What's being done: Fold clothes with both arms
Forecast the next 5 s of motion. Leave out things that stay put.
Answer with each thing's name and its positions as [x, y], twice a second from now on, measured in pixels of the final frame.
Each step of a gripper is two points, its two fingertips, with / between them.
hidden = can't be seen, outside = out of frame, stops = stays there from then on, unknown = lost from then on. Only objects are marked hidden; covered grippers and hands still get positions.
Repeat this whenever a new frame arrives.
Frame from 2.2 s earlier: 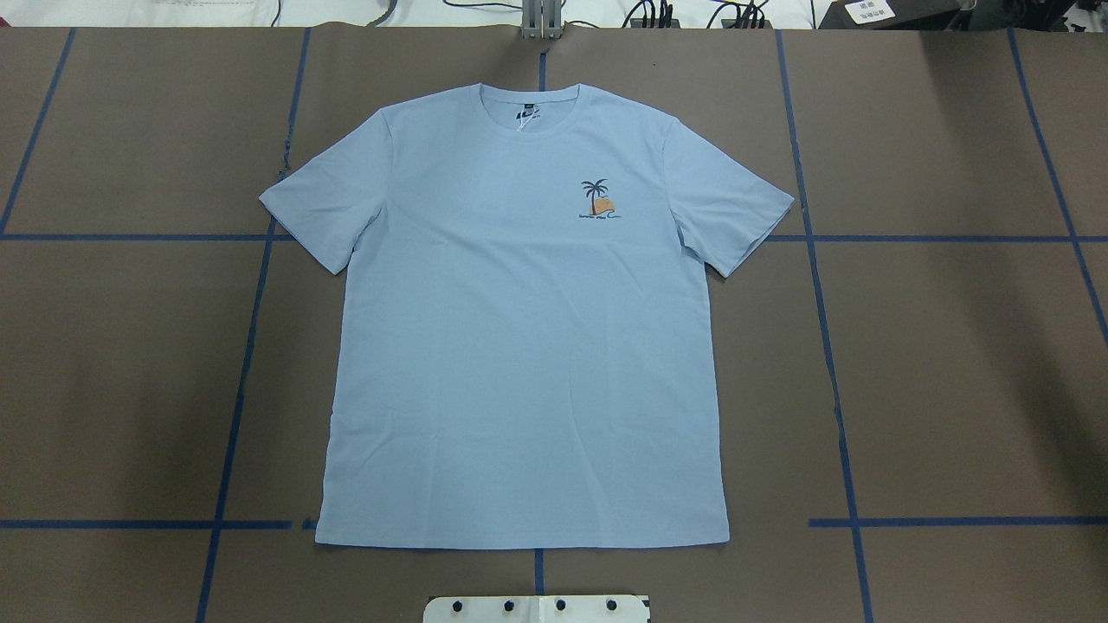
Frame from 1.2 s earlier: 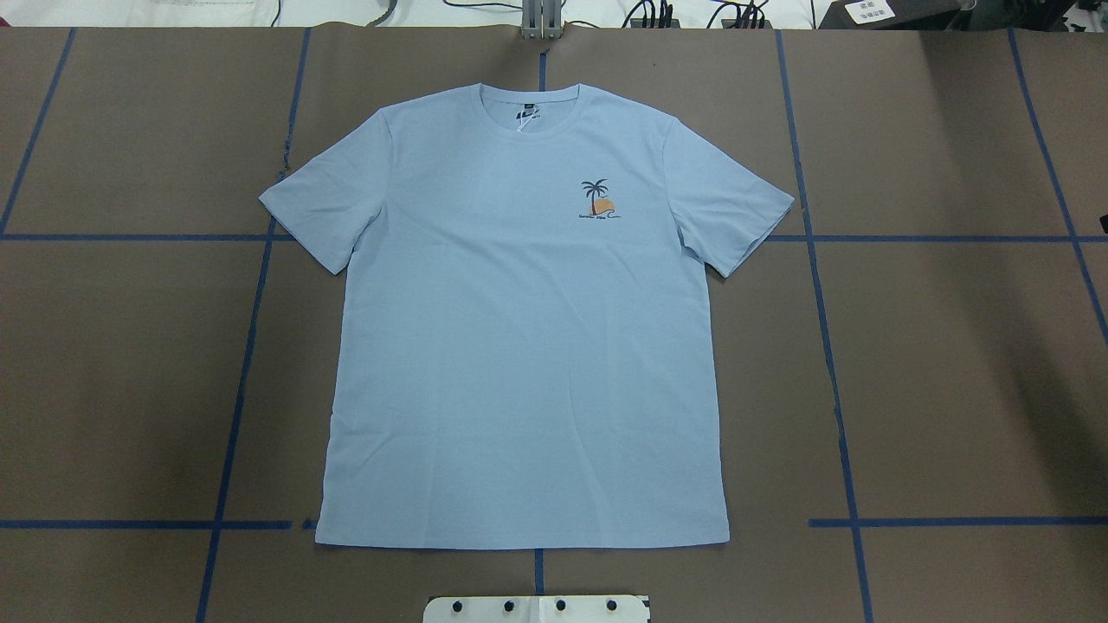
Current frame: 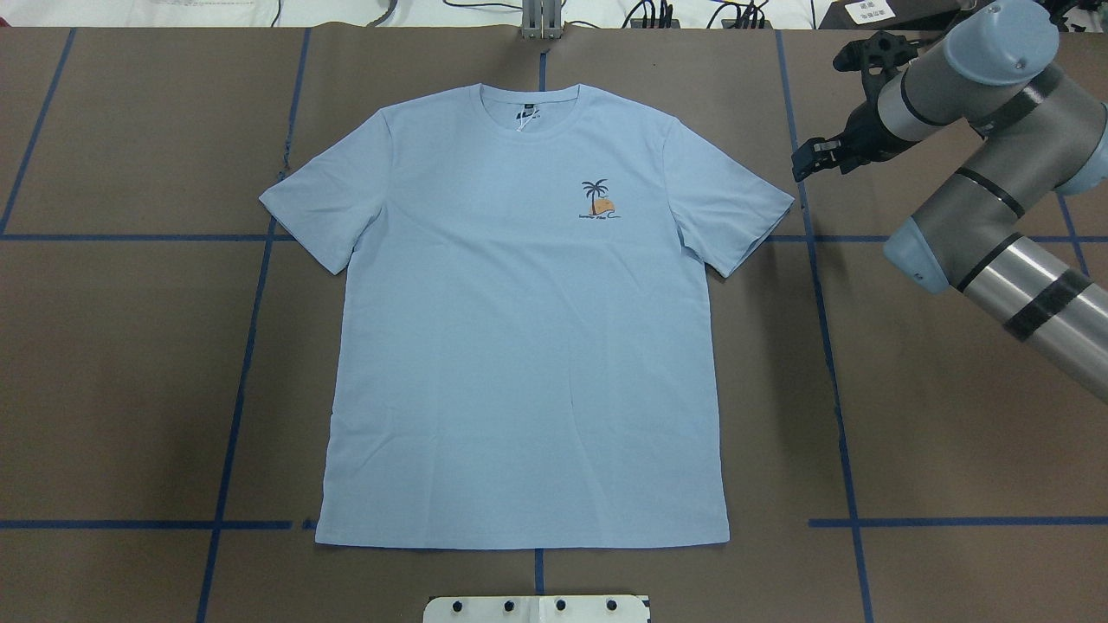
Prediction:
robot's right gripper: [797, 176]/[840, 169] [779, 182]/[826, 174] [777, 197]/[821, 190] [780, 205]/[813, 199] [784, 203]/[784, 203] [705, 178]/[705, 178] [638, 166]/[638, 166] [609, 169]/[617, 168] [581, 157]/[628, 155] [576, 143]/[633, 139] [591, 150]/[649, 145]

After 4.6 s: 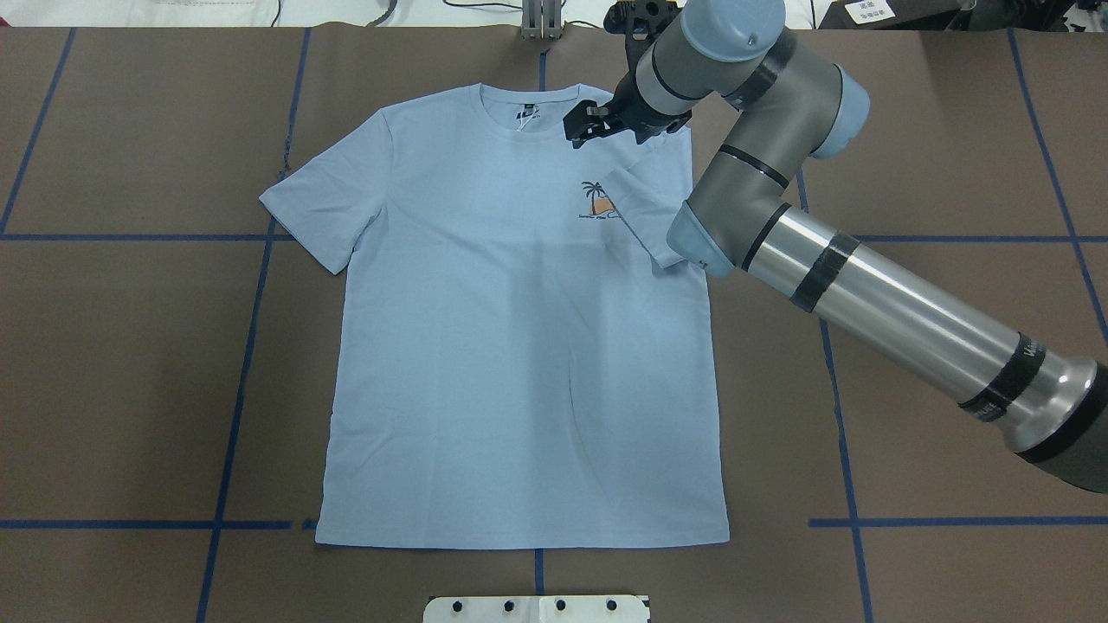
robot's left gripper: outside outside outside/[4, 141] [89, 142]/[142, 150] [192, 181]/[240, 185] [223, 198]/[265, 198] [244, 181]/[285, 181] [258, 192]/[297, 192] [262, 200]/[295, 199] [278, 200]/[284, 200] [296, 189]/[296, 189]
robot's right gripper: [577, 144]/[635, 139] [596, 152]/[654, 147] [704, 173]/[760, 170] [823, 199]/[879, 201] [872, 223]/[930, 226] [874, 223]/[932, 226] [877, 224]/[935, 228] stops

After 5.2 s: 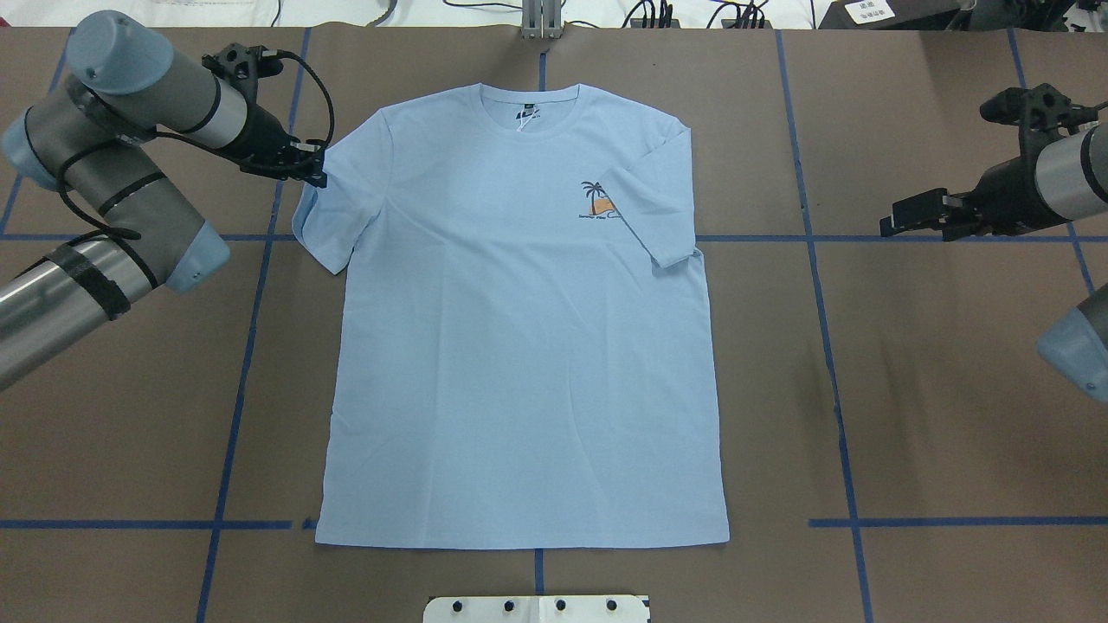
robot's left gripper: [330, 184]/[330, 184] [431, 191]/[432, 191] [443, 185]/[443, 185] [427, 183]/[452, 179] [378, 219]/[429, 212] [377, 254]/[422, 241] [366, 276]/[417, 259] stops
robot's right gripper: [883, 230]/[941, 234] [878, 234]/[935, 238] [879, 236]/[936, 240] [873, 233]/[931, 238] [828, 273]/[886, 288] [747, 391]/[808, 409] [704, 464]/[765, 484] [687, 496]/[738, 519] [694, 509]/[738, 528] [698, 519]/[734, 534] [718, 532]/[720, 533]

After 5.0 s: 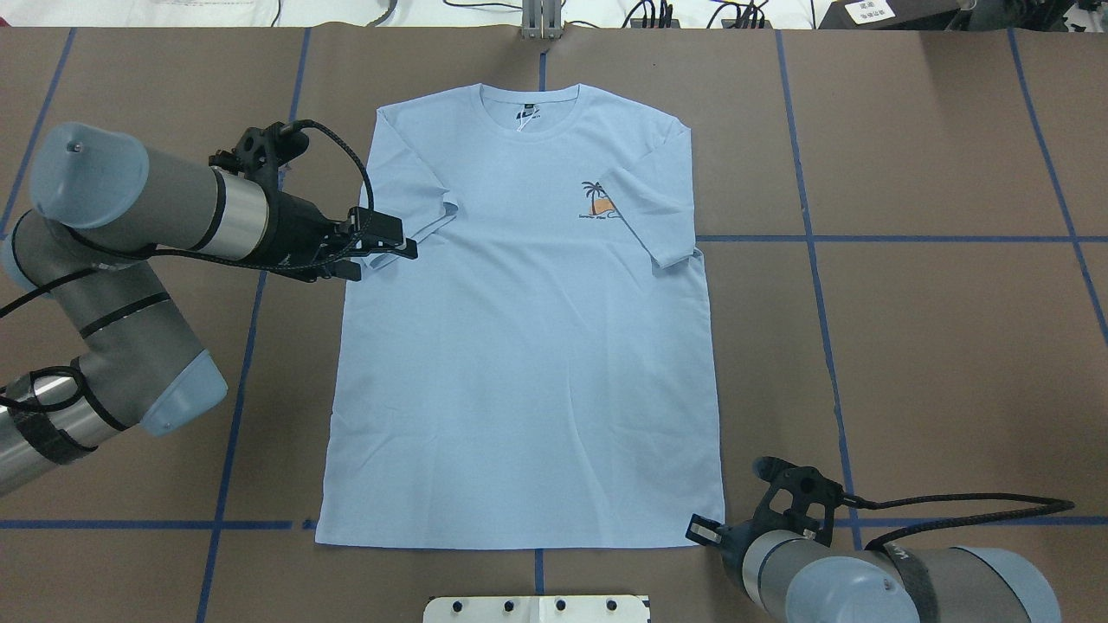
robot's left gripper: [364, 272]/[415, 252] [368, 302]/[420, 275] [377, 396]/[433, 373] [362, 441]/[426, 422] [334, 479]/[396, 460] [315, 516]/[375, 498] [311, 531]/[369, 514] [322, 537]/[358, 526] [343, 552]/[343, 552] [362, 570]/[362, 570] [374, 558]/[374, 558]
robot's right gripper: [717, 531]/[720, 533] [720, 537]/[720, 537] [731, 536]/[731, 536] [731, 536]/[731, 536] [731, 536]/[731, 536] [729, 537]/[729, 537] [728, 536]/[728, 536] [726, 536]/[726, 536] [728, 536]/[728, 536] [740, 538]/[740, 538] [759, 540]/[759, 540]

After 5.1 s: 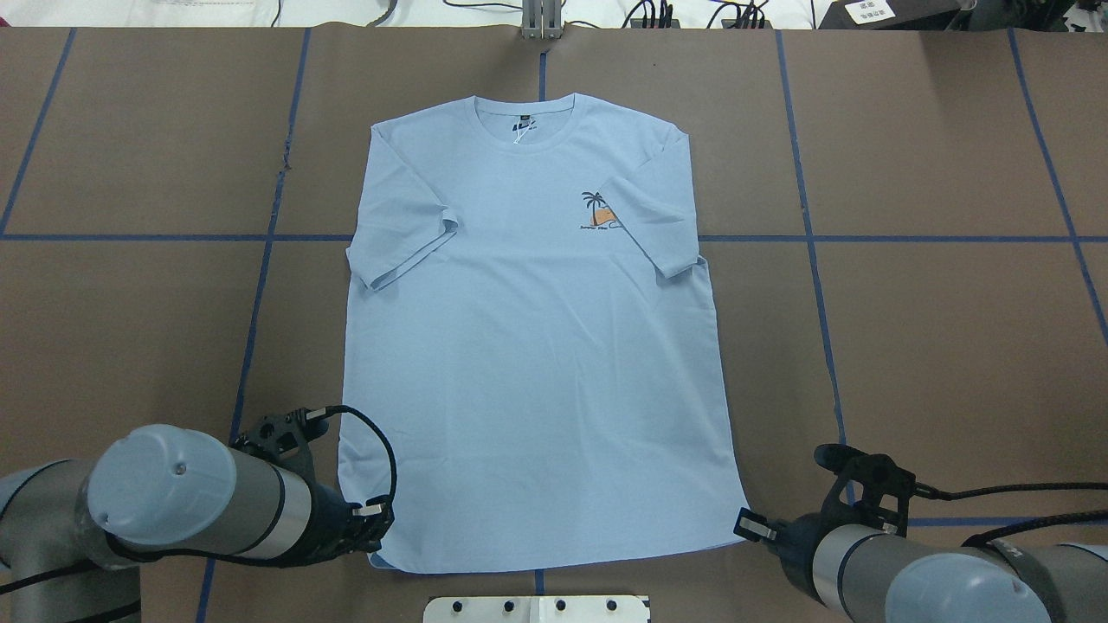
light blue T-shirt: [532, 341] [531, 303] [530, 266] [529, 234] [528, 222] [525, 212] stops
robot's left gripper: [376, 544]/[376, 543] [372, 407]/[372, 407] [386, 288]/[386, 288] [353, 200]/[353, 199] [354, 148]/[354, 148] [355, 117]/[355, 117] [355, 117]/[357, 116] [342, 108]/[359, 103] [319, 91]/[347, 82] stops
robot's right gripper: [758, 529]/[758, 529] [736, 435]/[736, 435] [736, 298]/[736, 298] [715, 190]/[715, 190] [698, 137]/[698, 137] [699, 116]/[699, 116] [700, 119]/[700, 119] [686, 112]/[697, 115] [679, 156]/[709, 163] [683, 249]/[726, 260] [688, 284]/[731, 295]

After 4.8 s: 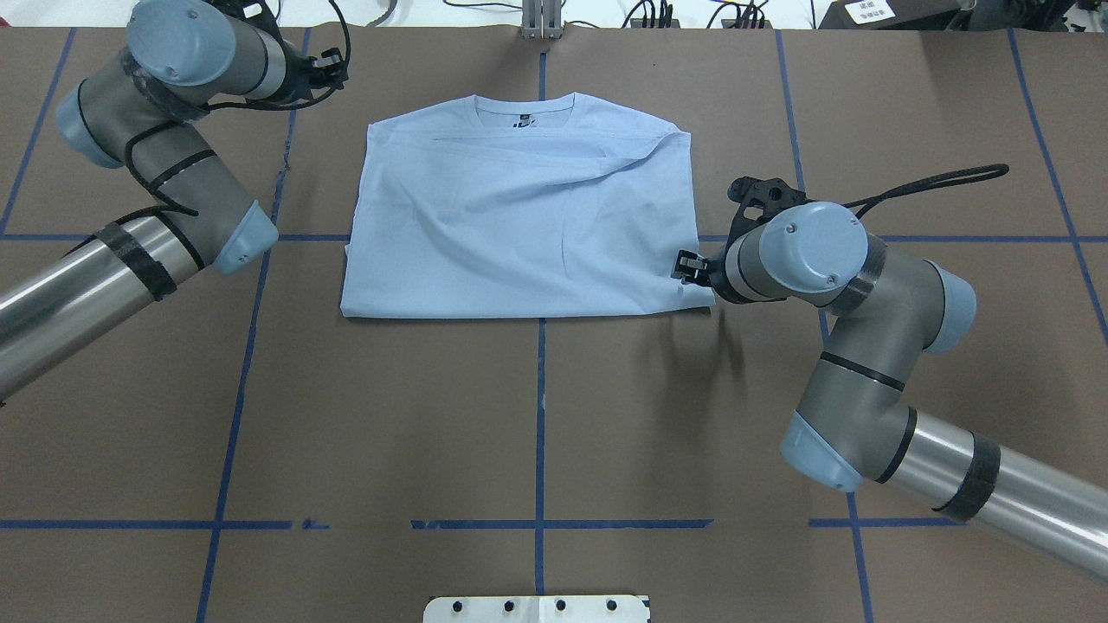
light blue T-shirt: [528, 211] [528, 211] [529, 216] [531, 223] [567, 284] [604, 346] [634, 396] stops
robot's left gripper: [312, 94]/[340, 84] [308, 92]/[337, 82] [305, 88]/[334, 78] [306, 73]/[336, 61] [317, 121]/[351, 107] [362, 224]/[413, 205] [372, 251]/[426, 225] [395, 314]/[450, 282] [403, 381]/[460, 350] [400, 404]/[451, 379] [412, 399]/[433, 389]
robot's right gripper: [687, 278]/[731, 289] [689, 288]/[726, 300] [702, 297]/[704, 297] [709, 321]/[711, 321] [735, 443]/[736, 443] [783, 561]/[784, 562] outside [708, 512]/[779, 544] [704, 368]/[765, 408] [708, 356]/[768, 396] [709, 356]/[768, 397]

